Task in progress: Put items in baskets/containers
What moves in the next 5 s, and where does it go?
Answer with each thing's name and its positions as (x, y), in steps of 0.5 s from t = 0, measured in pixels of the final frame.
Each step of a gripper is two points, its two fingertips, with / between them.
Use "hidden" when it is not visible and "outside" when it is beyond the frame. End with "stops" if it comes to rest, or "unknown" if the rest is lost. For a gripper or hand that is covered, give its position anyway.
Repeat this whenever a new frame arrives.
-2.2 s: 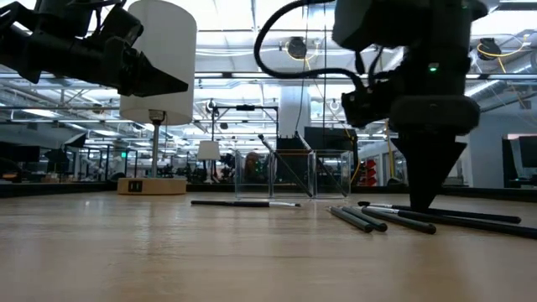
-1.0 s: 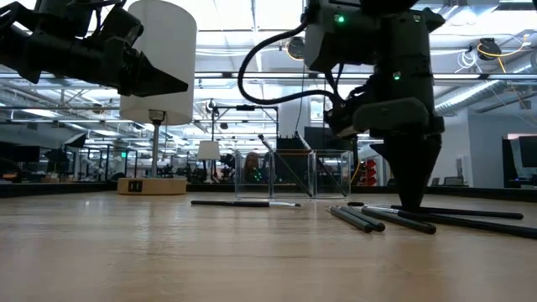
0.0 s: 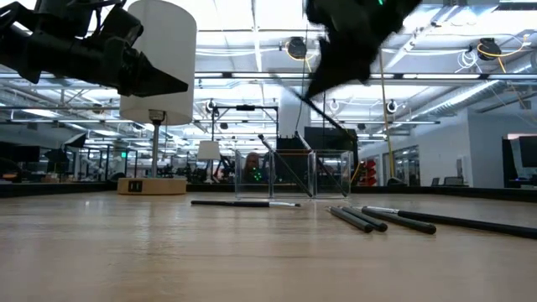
black makeup brush with rounded bristles: (314, 107) (314, 114) (315, 122) (316, 129) (318, 135) (319, 141) (321, 147) (322, 149) (322, 153) (323, 158) (323, 163)
robot's right gripper: (302, 98)/(302, 98) (299, 70)/(299, 70) (318, 100)/(318, 100) (314, 121)/(314, 121) (317, 130)/(317, 130) (319, 139)/(319, 139) (322, 143)/(322, 143) (322, 146)/(322, 146) (320, 146)/(323, 147) (312, 117)/(316, 118) (290, 35)/(298, 38)

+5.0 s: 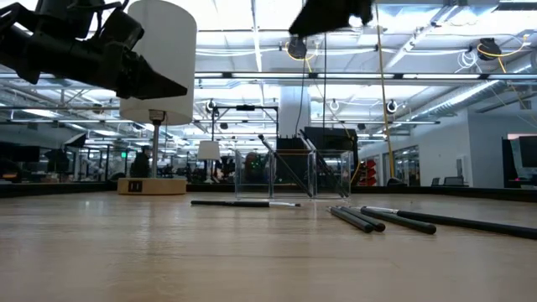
black makeup brush with silver ferrule: (456, 221) (456, 221) (456, 221) (456, 221) (456, 221) (457, 218) (454, 219) (449, 217) (441, 214) (418, 182) (348, 107)
black makeup brush with small tip: (393, 218) (393, 218) (393, 218) (393, 218) (387, 218) (364, 219) (357, 220) stops
black fine-pointed makeup brush: (362, 217) (362, 217) (362, 217) (362, 217) (359, 217) (346, 217) (339, 216) stops
black makeup brush with short bristles: (349, 218) (349, 218) (349, 218) (349, 218) (347, 218) (335, 218) (326, 218) stops
robot's right gripper: (290, 35)/(298, 38) (300, 13)/(307, 27) (391, 140)/(394, 137) (377, 149)/(387, 147) (420, 214)/(427, 207) (414, 231)/(420, 223) (413, 229)/(414, 229) (410, 217)/(410, 217) (401, 206)/(401, 206) (391, 193)/(391, 193) (301, 76)/(301, 76)

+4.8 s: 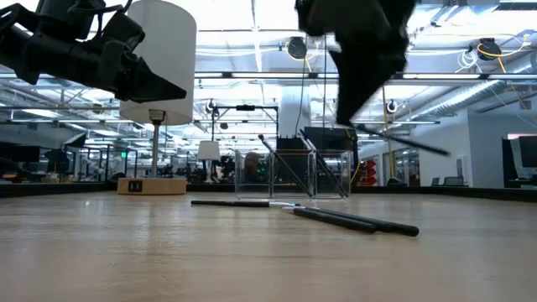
black makeup brush with silver ferrule: (384, 136) (294, 63) (232, 23) (208, 57) (224, 107) (242, 131) (248, 143) (250, 152) (250, 161) stops
robot's left gripper: (188, 93)/(187, 93) (187, 95)/(187, 95) (187, 97)/(186, 96) (186, 97)/(186, 97) (184, 105)/(184, 104) stops
robot's right gripper: (345, 124)/(345, 124) (240, 14)/(240, 14) (224, 6)/(224, 6) (189, 36)/(189, 36) (232, 93)/(232, 93) (242, 120)/(242, 120) (248, 133)/(248, 133) (249, 135)/(249, 135) (246, 134)/(252, 136) (244, 21)/(250, 30) (319, 95)/(326, 106)

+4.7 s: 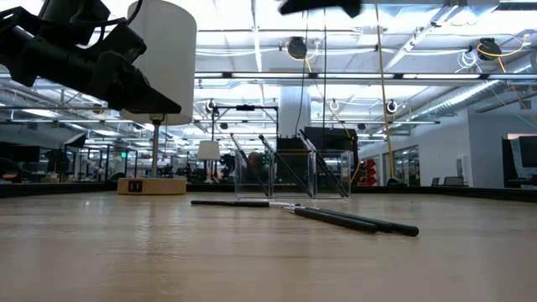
black makeup brush with small tip: (357, 220) (363, 218) (369, 217) (374, 216) (377, 215) (376, 214) (380, 214) (389, 215) (388, 201) (368, 151) (316, 97)
black fine-pointed makeup brush: (339, 216) (329, 217) (319, 218) (310, 218) (279, 228) (250, 238) (237, 243) (243, 241) stops
black makeup brush with short bristles: (330, 218) (312, 219) (293, 220) (275, 221) (221, 245) hidden hidden hidden hidden hidden hidden
robot's right gripper: outside/(276, 11) (328, 169)/(336, 172) (316, 184)/(325, 185) (321, 216)/(330, 215) (360, 235)/(365, 232) (378, 238)/(378, 237) (380, 238)/(380, 238) (408, 251)/(408, 251) (375, 225)/(375, 225) (343, 149)/(343, 149) (283, 73)/(283, 73)

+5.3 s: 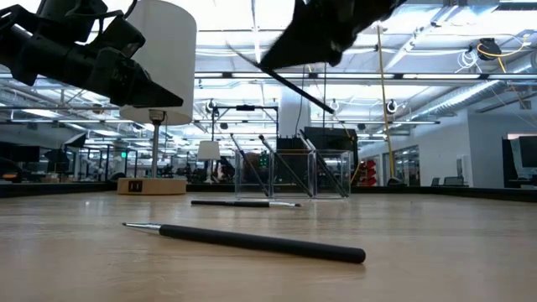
black makeup brush with small tip: (279, 78) (283, 94) (296, 68) (321, 95) (317, 115) (317, 122) (318, 127) (319, 140) (319, 154) (320, 161) (320, 162)
robot's left gripper: (185, 101)/(184, 101) (185, 101)/(184, 100) (186, 99)/(185, 98) (188, 90)/(188, 89) (188, 88)/(188, 88) (188, 88)/(188, 87) (189, 86)/(188, 85) (189, 84)/(189, 83) stops
robot's right gripper: (262, 64)/(262, 64) (269, 76)/(269, 76) (288, 53)/(288, 53) (314, 77)/(314, 77) (312, 102)/(312, 102) (314, 109)/(314, 109) (314, 113)/(314, 113) (317, 129)/(317, 129) (311, 140)/(311, 140) (312, 145)/(312, 145) (313, 146)/(313, 146)

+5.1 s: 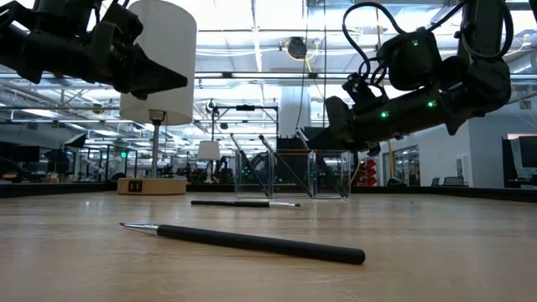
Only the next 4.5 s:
robot's left gripper: (188, 81)/(188, 79) (189, 75)/(189, 74) (188, 70)/(187, 69) (187, 66)/(186, 65) (188, 63)/(187, 62) (187, 68)/(186, 66) (187, 68)/(186, 66) (187, 67)/(185, 65) (174, 70)/(170, 68) (147, 55)/(141, 52)
robot's right gripper: (313, 146)/(313, 146) (313, 147)/(313, 147) (312, 146)/(312, 146) (313, 146)/(313, 146) (311, 144)/(314, 146) (285, 80)/(291, 84) (217, 99)/(224, 102) (199, 69)/(204, 82) (232, 104)/(239, 104) (225, 99)/(231, 101)

